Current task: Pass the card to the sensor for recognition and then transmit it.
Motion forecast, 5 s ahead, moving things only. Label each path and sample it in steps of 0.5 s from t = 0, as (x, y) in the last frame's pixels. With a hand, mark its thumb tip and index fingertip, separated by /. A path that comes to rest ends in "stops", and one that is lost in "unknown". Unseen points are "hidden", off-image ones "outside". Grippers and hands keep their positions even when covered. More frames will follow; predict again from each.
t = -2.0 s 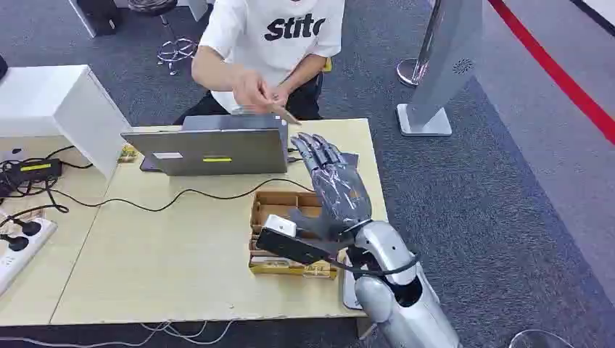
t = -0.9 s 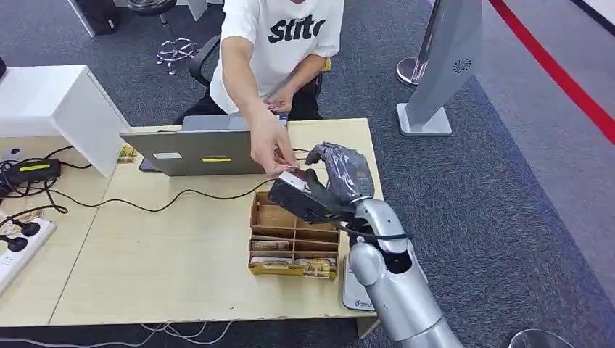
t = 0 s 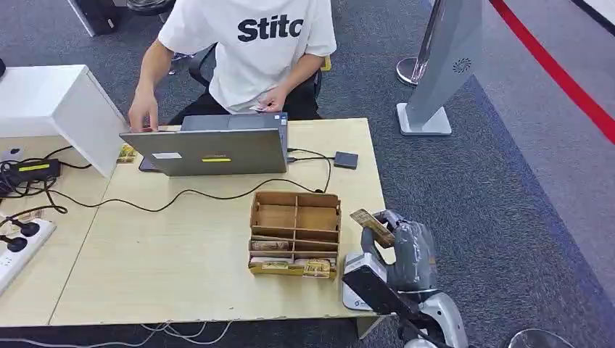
yellow-brown printed card: (372, 227) (388, 261) (373, 270) (351, 258) (316, 214) (290, 187) (274, 187) (254, 165) (229, 112) hidden hidden
five-fingered robot hand: (367, 230)/(375, 217) (382, 266)/(390, 253) (368, 275)/(377, 260) (347, 264)/(355, 247) (314, 221)/(319, 204) (288, 194)/(290, 178) (271, 192)/(273, 175) (264, 203)/(268, 167) (273, 233)/(283, 154) (287, 262)/(295, 181) (302, 290)/(305, 219)
human hand on the left: (155, 130)/(140, 134) (151, 131)/(137, 137) (144, 130)/(130, 137) (137, 129)/(125, 136) (132, 128)/(122, 133) (153, 137)/(147, 143) (214, 159)/(214, 170) (241, 154)/(245, 166) (220, 106)/(220, 114) (221, 96)/(219, 104) (228, 95)/(225, 104)
human hand on the right: (260, 103)/(258, 111) (255, 107)/(257, 114) (252, 106)/(254, 114) (251, 106)/(253, 114) (250, 106)/(252, 114) (251, 106)/(253, 115) (255, 107)/(256, 115) (253, 106)/(252, 114) (240, 101)/(237, 109) (234, 96)/(231, 107) (229, 92)/(229, 105)

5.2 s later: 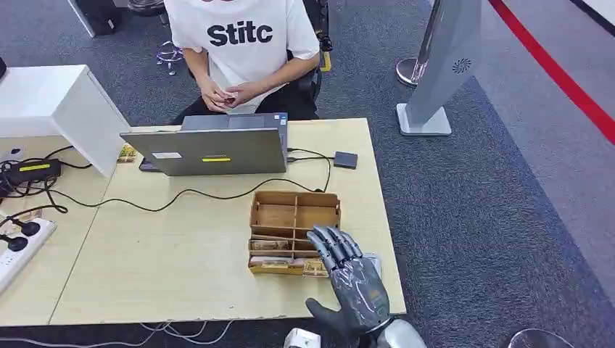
yellow-brown printed card: (316, 268) (316, 268) (316, 268) (316, 268) hidden hidden (301, 211) (274, 188) (259, 176) (249, 167) (228, 68)
yellow-brown printed card: (275, 267) (275, 267) (275, 267) (275, 267) (275, 268) (277, 266) (273, 261) (271, 278) stops
wooden desk organizer: (295, 234) (295, 234) (295, 234) (295, 234) (298, 236) (304, 233) (312, 209) (313, 204) stops
five-fingered robot hand: (308, 302)/(309, 234) (313, 302)/(310, 236) (323, 291)/(312, 232) (323, 282)/(306, 230) (319, 273)/(309, 242) (318, 264)/(313, 244) (303, 224)/(299, 211) (270, 194)/(273, 177) (257, 182)/(259, 163) (249, 173)/(248, 154) (311, 165)/(319, 109)
human hand on the left: (231, 95)/(227, 104) (230, 93)/(227, 104) (231, 91)/(229, 102) (232, 92)/(229, 103) (231, 93)/(229, 103) (231, 94)/(230, 104) (231, 93)/(230, 104) (221, 82)/(221, 97) (229, 115)/(230, 131) (241, 161)/(243, 177) (224, 76)/(220, 83)
human hand on the right: (227, 90)/(228, 105) (226, 89)/(227, 101) (226, 87)/(228, 99) (225, 88)/(228, 100) (224, 90)/(227, 100) (223, 90)/(226, 100) (223, 90)/(226, 100) (237, 93)/(235, 102) (247, 98)/(245, 106) (256, 104)/(255, 111) (257, 104)/(251, 111)

